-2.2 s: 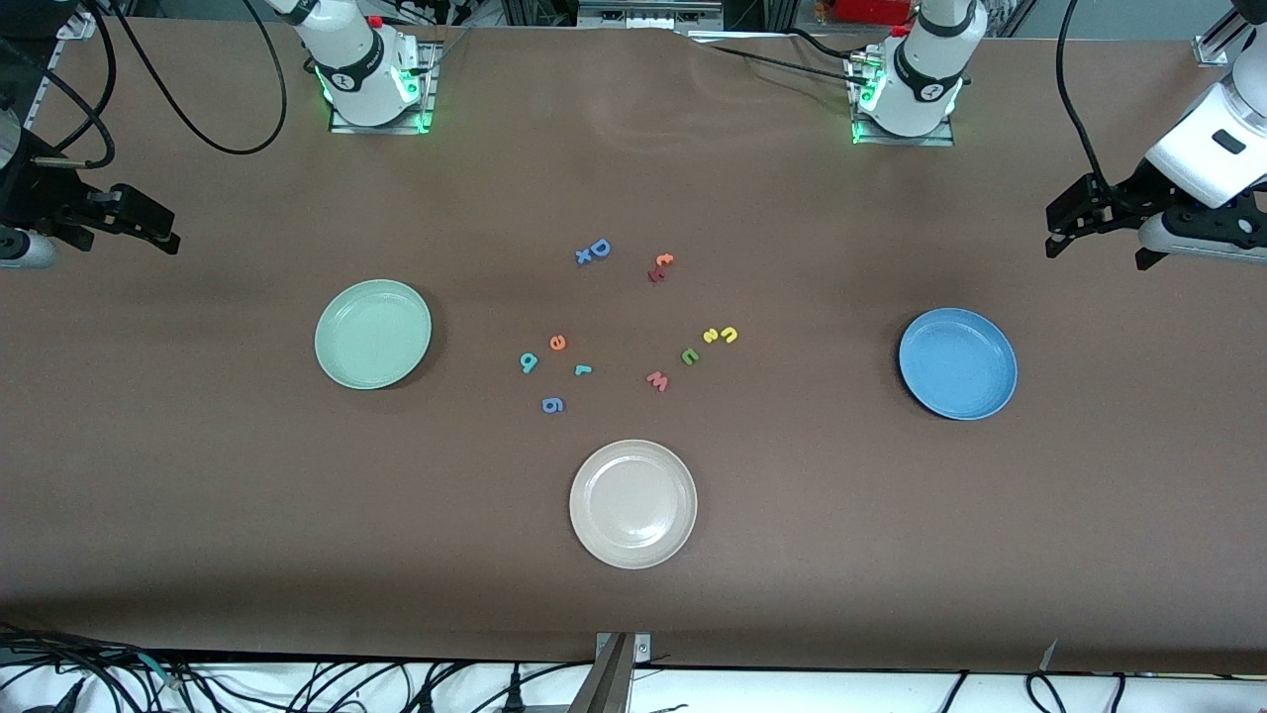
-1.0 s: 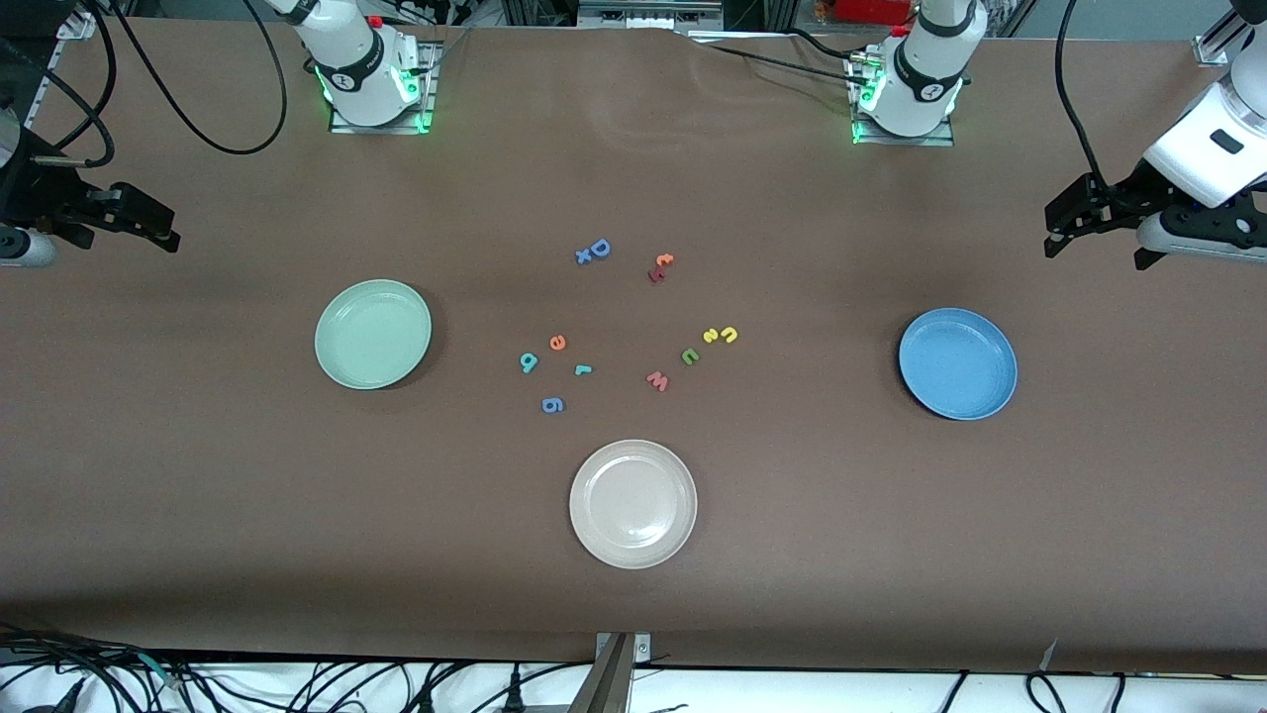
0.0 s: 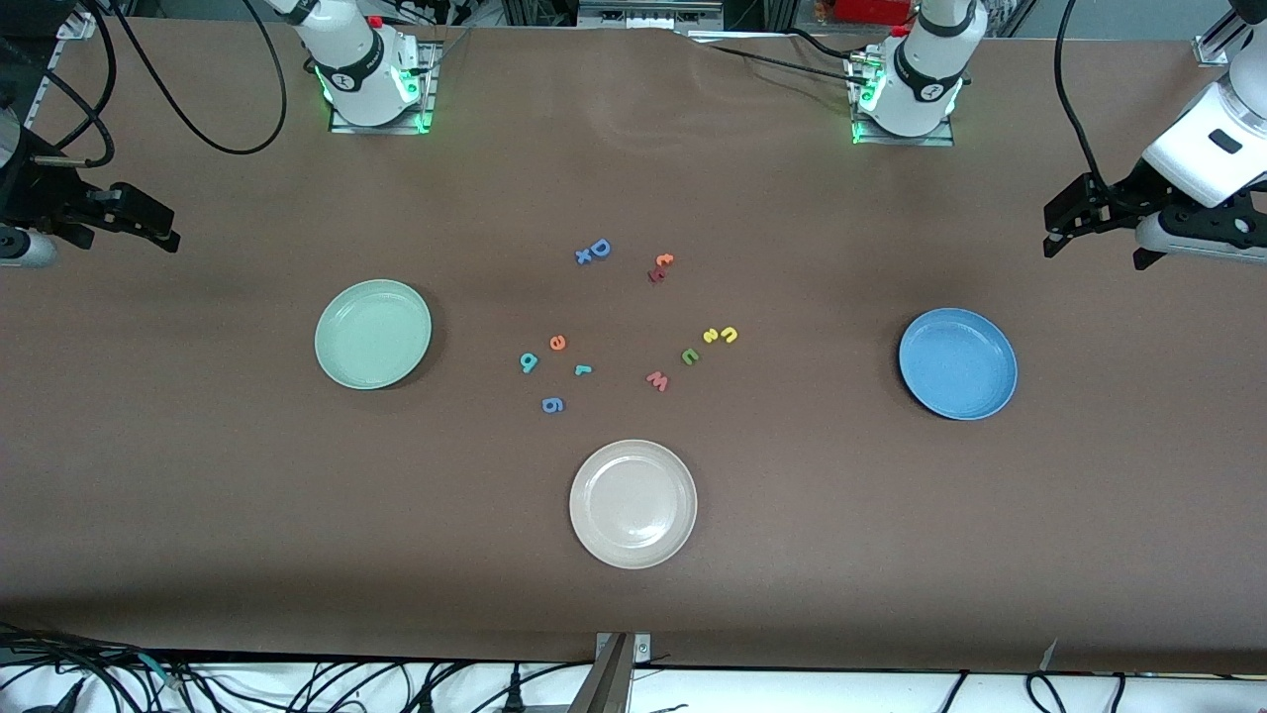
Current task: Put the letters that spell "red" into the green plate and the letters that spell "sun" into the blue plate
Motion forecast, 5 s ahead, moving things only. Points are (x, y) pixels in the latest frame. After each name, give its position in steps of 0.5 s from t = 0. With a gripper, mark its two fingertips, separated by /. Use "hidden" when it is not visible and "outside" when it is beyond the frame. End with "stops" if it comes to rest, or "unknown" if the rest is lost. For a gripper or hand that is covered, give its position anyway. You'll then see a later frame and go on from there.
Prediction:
robot's right gripper: (94, 241)/(173, 245) (94, 241)/(173, 245) (94, 242)/(173, 245) (94, 242)/(173, 245) (94, 242)/(173, 245) (94, 241)/(172, 245) (94, 241)/(172, 245) (94, 241)/(172, 245) (94, 242)/(173, 245) (179, 270)/(251, 267) (331, 309)/(397, 304)

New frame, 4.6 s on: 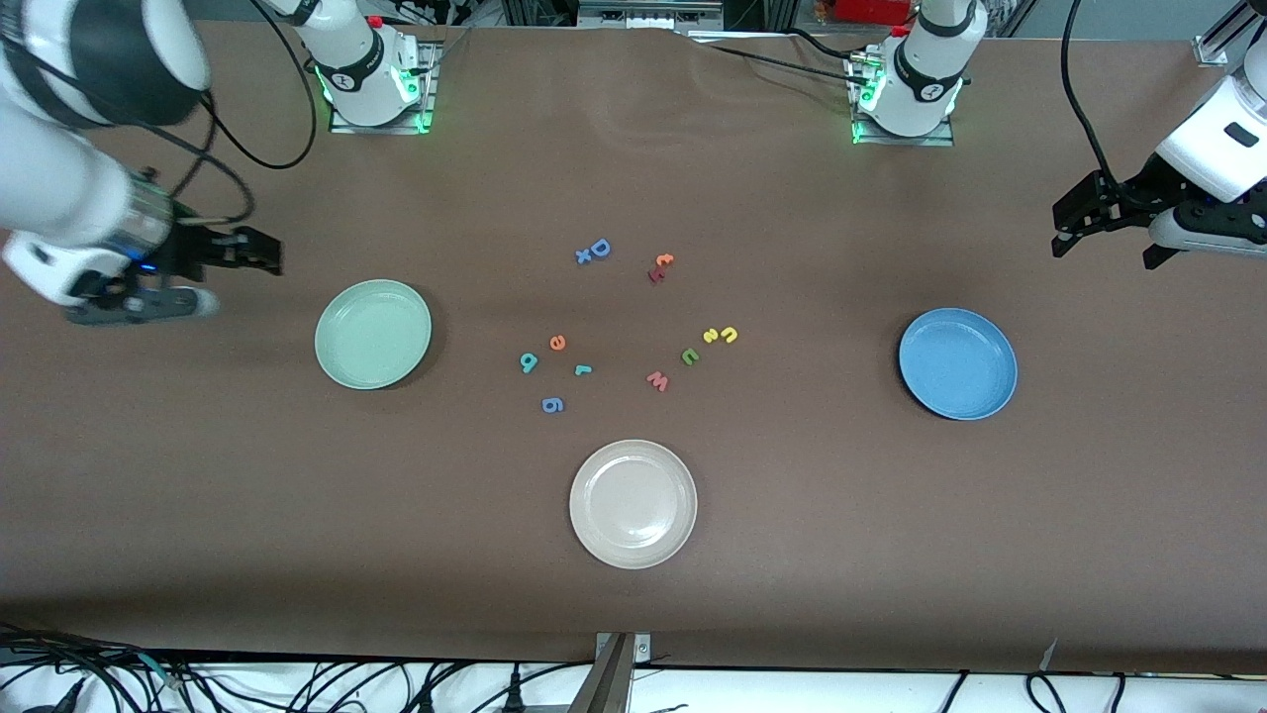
robot's left gripper: (1057, 250)/(1140, 261) (1051, 253)/(1133, 264) (1037, 259)/(1115, 270) (951, 270)/(1023, 284) (850, 299)/(910, 325) (815, 318)/(860, 356) (761, 314)/(799, 356) (749, 318)/(778, 353) (725, 319)/(753, 350) stops
robot's right gripper: (205, 275)/(277, 269) (353, 314)/(418, 312) (461, 333)/(518, 337) (504, 338)/(539, 340) (530, 341)/(563, 341) (541, 345)/(570, 344) (548, 345)/(566, 345) (530, 348)/(545, 347) (423, 351)/(440, 348) (362, 324)/(377, 321) (365, 311)/(381, 308)

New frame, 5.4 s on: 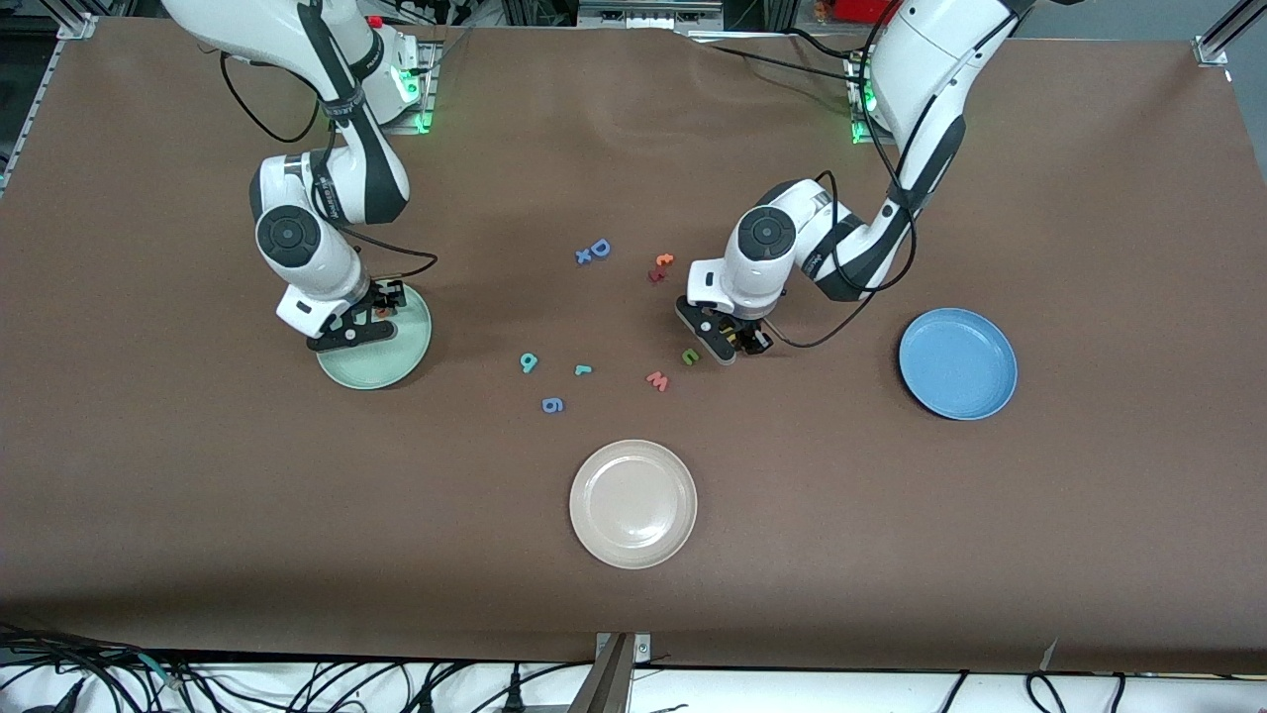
robot's left gripper: (724, 328)/(739, 345) (728, 333)/(738, 344) (759, 348)/(769, 358) (857, 341)/(873, 351) (912, 336)/(930, 345) (822, 324)/(852, 341) (830, 347)/(858, 366) (828, 355)/(855, 373) stops
robot's right gripper: (353, 318)/(390, 311) (381, 330)/(435, 324) (458, 346)/(511, 351) (495, 361)/(541, 373) (515, 359)/(543, 368) (521, 363)/(535, 368) (473, 369)/(489, 373) (362, 358)/(380, 358) (353, 352)/(370, 351) (348, 351)/(377, 350) (359, 352)/(413, 354)

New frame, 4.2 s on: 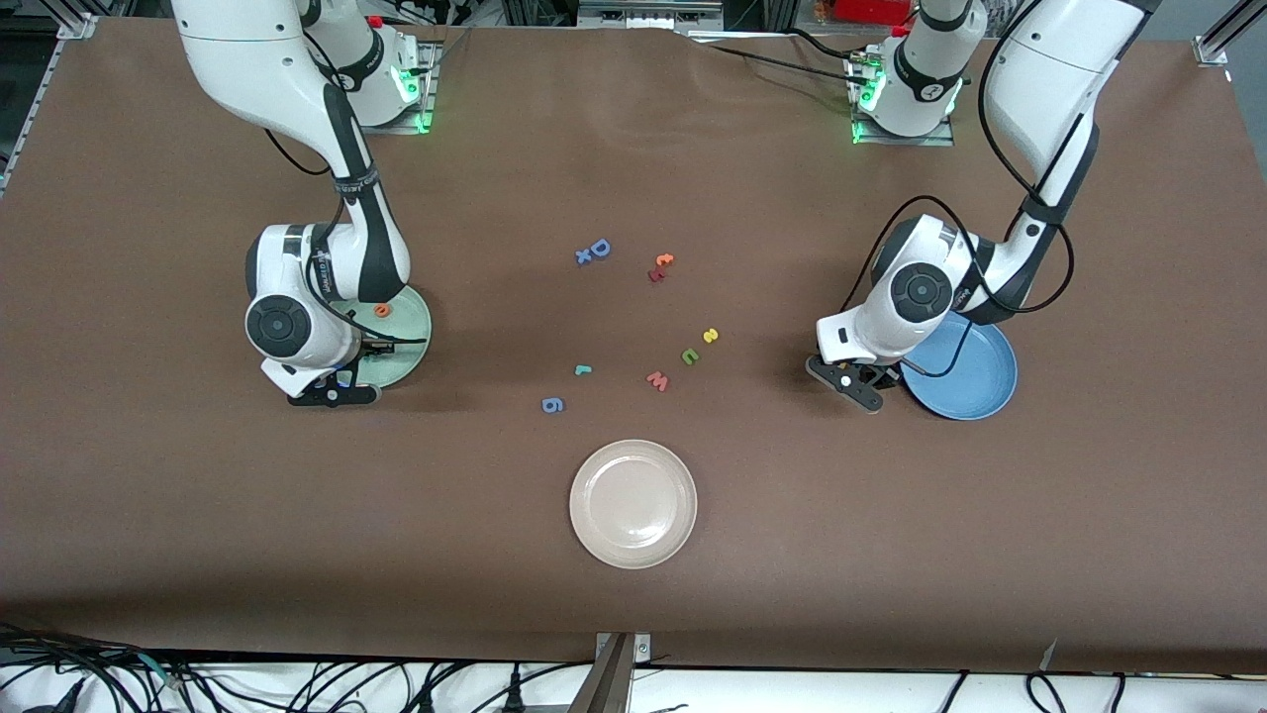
robot's left gripper: (831, 361)/(858, 379) (832, 361)/(857, 379) (832, 361)/(858, 379) (834, 361)/(859, 379) (834, 360)/(859, 377) (821, 354)/(845, 371) (822, 354)/(847, 371) (824, 356)/(847, 371) (830, 361)/(842, 369) (878, 373)/(890, 382) (938, 374)/(949, 385)
robot's right gripper: (354, 351)/(371, 350) (342, 352)/(385, 352) (391, 349)/(444, 354) (484, 343)/(535, 358) (533, 364)/(577, 382) (553, 365)/(589, 381) (564, 367)/(593, 380) (576, 372)/(589, 377) (578, 375)/(585, 377) (577, 377)/(582, 379) (536, 381)/(541, 383)

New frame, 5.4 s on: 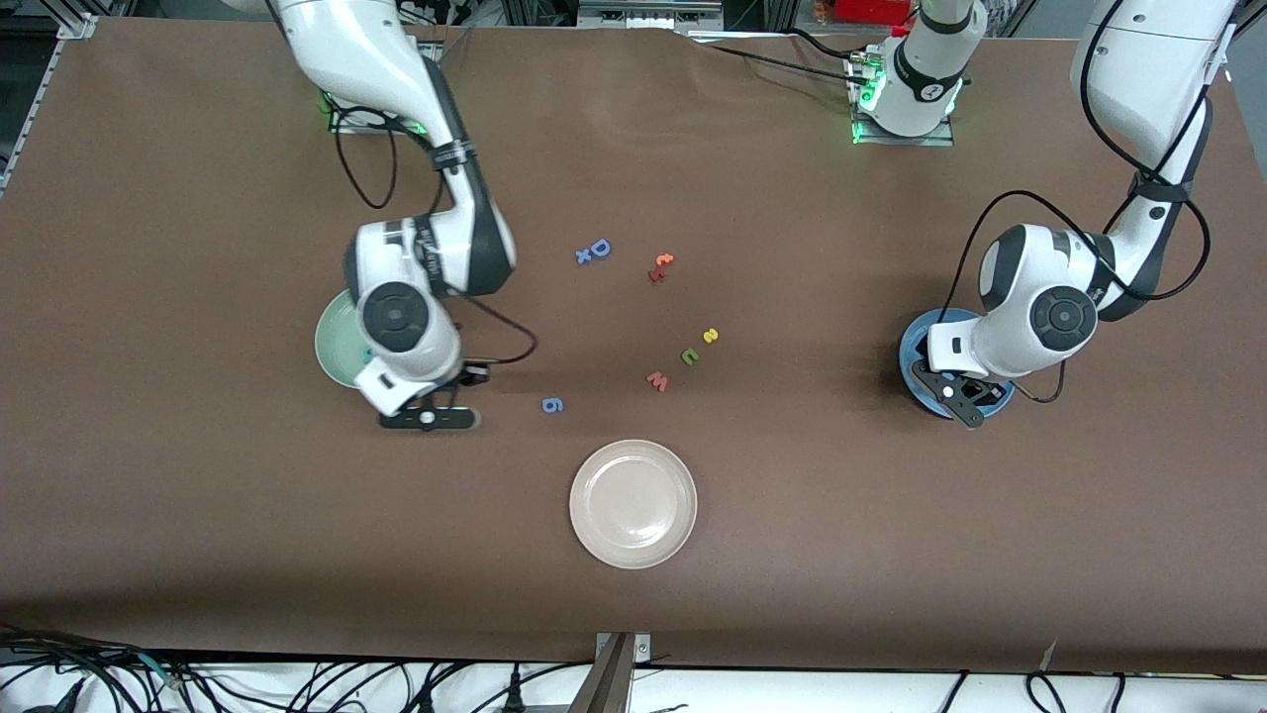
robot's left gripper: (924, 364)/(952, 390) (830, 346)/(874, 377) (751, 320)/(799, 341) (705, 322)/(745, 350) (697, 326)/(728, 353) (697, 326)/(722, 350) (702, 327)/(727, 352) (713, 336)/(729, 352) (716, 340)/(728, 352) (730, 355)/(735, 360) (803, 369)/(810, 376)
robot's right gripper: (441, 384)/(446, 384) (363, 357)/(368, 357) (347, 334)/(352, 333) (330, 329)/(352, 325) (311, 342)/(365, 330) (263, 328)/(325, 315) (232, 320)/(298, 304) (183, 302)/(255, 287) (138, 256)/(211, 246) (109, 246)/(186, 237) (102, 251)/(180, 243)

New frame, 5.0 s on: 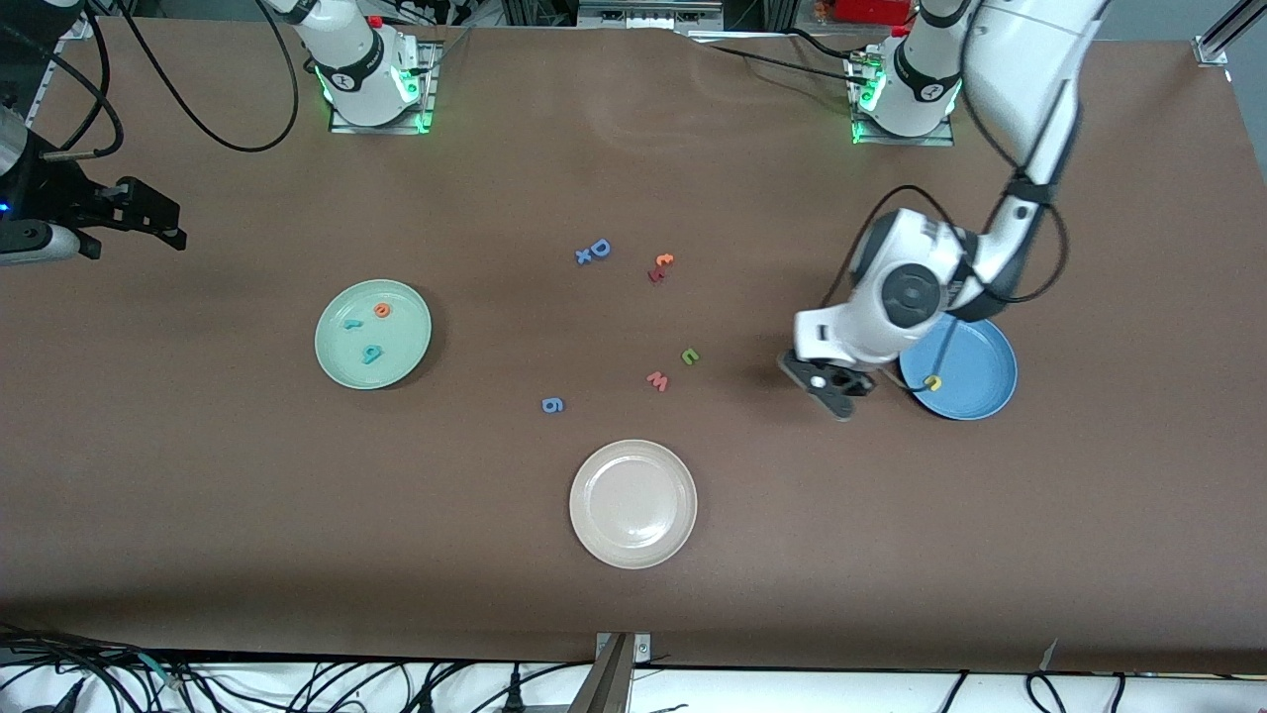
robot's left gripper: (812, 370)/(819, 376) (921, 371)/(929, 378) (907, 369)/(928, 388) (881, 374)/(923, 410) (867, 392)/(905, 423) (863, 396)/(901, 419) (849, 398)/(888, 418) (862, 405)/(900, 424) (863, 410)/(890, 423) (873, 415)/(887, 423) (889, 420)/(904, 428)

